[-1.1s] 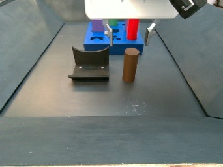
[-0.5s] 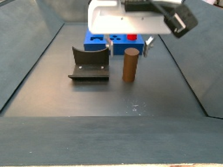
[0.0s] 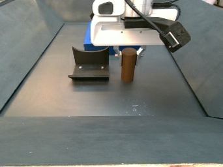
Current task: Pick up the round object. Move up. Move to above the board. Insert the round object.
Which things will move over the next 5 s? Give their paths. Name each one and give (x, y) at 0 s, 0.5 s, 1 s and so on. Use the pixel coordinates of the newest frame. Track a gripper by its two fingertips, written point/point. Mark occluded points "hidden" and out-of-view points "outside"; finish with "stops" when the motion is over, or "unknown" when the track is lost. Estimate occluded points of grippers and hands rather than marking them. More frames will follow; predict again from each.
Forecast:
brown cylinder: (128, 65) (127, 64) (127, 62) (125, 45) (123, 29) (121, 15) (123, 1) hidden hidden hidden (112, 3)
gripper: (122, 64)/(134, 64) (121, 63)/(133, 63) (121, 61)/(133, 61) (117, 49)/(130, 48) (113, 28)/(128, 27) (113, 6)/(128, 5) outside outside outside outside outside

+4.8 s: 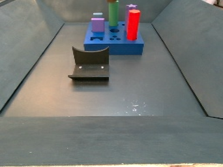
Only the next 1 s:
brown cylinder: (111, 0) (112, 8) (112, 15)
gripper: outside (107, 5)/(116, 5) (108, 17)/(116, 17)

